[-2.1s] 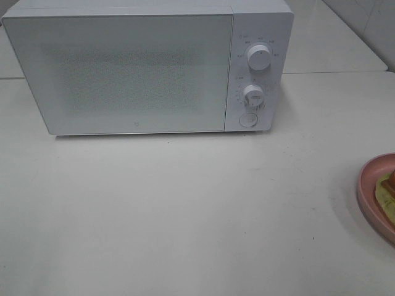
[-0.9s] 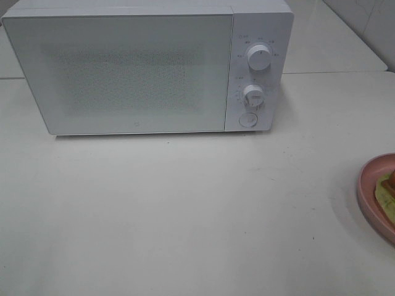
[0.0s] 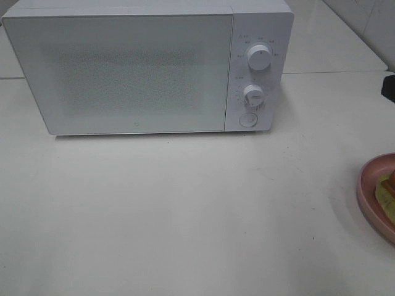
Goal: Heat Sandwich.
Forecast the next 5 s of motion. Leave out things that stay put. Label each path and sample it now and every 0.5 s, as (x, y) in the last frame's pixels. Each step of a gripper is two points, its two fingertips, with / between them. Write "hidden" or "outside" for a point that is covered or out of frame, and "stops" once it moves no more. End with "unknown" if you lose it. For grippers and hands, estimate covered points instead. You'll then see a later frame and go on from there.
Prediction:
black robot gripper: (383, 90)/(386, 80) (344, 90)/(347, 81) (304, 107)/(308, 99) (273, 128)/(278, 123) (267, 130)/(272, 127) (275, 130)/(279, 128) (285, 135)/(287, 132) (285, 138)/(286, 134) (263, 129)/(264, 126) (254, 124)/(256, 121) (249, 119)/(250, 116)

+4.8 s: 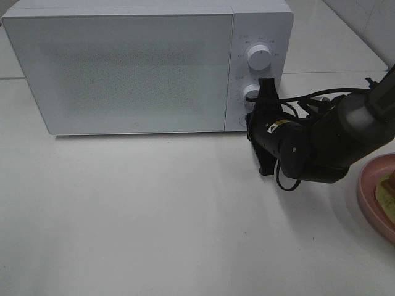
white microwave door: (128, 75) (128, 75) (128, 75) (113, 104) (81, 129) (70, 138) stops
black robot gripper: (249, 119)/(251, 116) (248, 118)/(249, 115) (246, 120)/(248, 117) (246, 120)/(247, 117) (246, 120)/(247, 117) (246, 121)/(247, 117) (245, 129)/(246, 126) (248, 140)/(251, 137) (269, 157)/(273, 154) (304, 169)/(316, 165) (328, 179)/(352, 173)

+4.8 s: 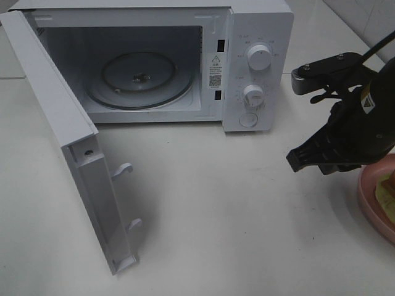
pink plate with sandwich: (390, 197) (390, 197) (390, 197) (390, 197) (390, 197) (390, 197) (391, 197) (393, 192) (394, 188) hidden hidden
black robot gripper: (325, 173)/(343, 170) (334, 188)/(366, 177) (342, 200)/(383, 184) (346, 208)/(388, 192) (335, 224)/(385, 207) (333, 234)/(386, 219) (361, 224)/(379, 217) (373, 221)/(381, 215) (381, 219)/(387, 213) (390, 214)/(394, 207) (386, 209)/(391, 202)

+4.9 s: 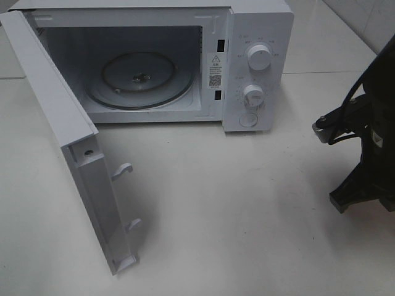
pink plate with sandwich: hidden hidden (357, 151) (337, 148) (295, 140) (248, 128) (225, 126) (213, 131) (214, 127) (203, 122) (179, 115)
black robot gripper: (389, 210)/(394, 203) (373, 203)/(378, 197) (357, 196)/(362, 190) (339, 191)/(343, 184) (315, 183)/(319, 174) (288, 171)/(293, 162) (270, 165)/(275, 156) (265, 160)/(270, 152) (267, 152)/(272, 143) (254, 148)/(258, 139) (226, 139)/(230, 131)

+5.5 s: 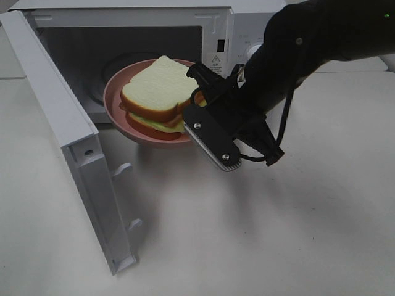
pink plate with sandwich: (160, 101) (144, 96) (138, 82) (138, 71) (136, 70) (142, 71) (143, 73) (145, 75) stops
black robot gripper: (199, 123)/(203, 115) (178, 117)/(181, 110) (167, 104)/(170, 98) (159, 94)/(162, 87) (148, 94)/(151, 87) (147, 97)/(148, 89) (149, 101)/(150, 88) (151, 104)/(152, 87) (158, 110)/(160, 89) (177, 120)/(180, 95) (201, 136)/(208, 109)

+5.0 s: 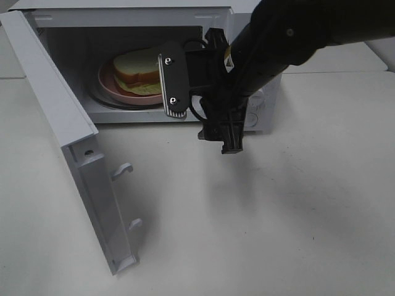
black robot gripper: (201, 136)/(208, 109) (235, 158)/(243, 132) (287, 181)/(295, 159) (327, 194)/(336, 168) outside outside outside outside outside outside outside

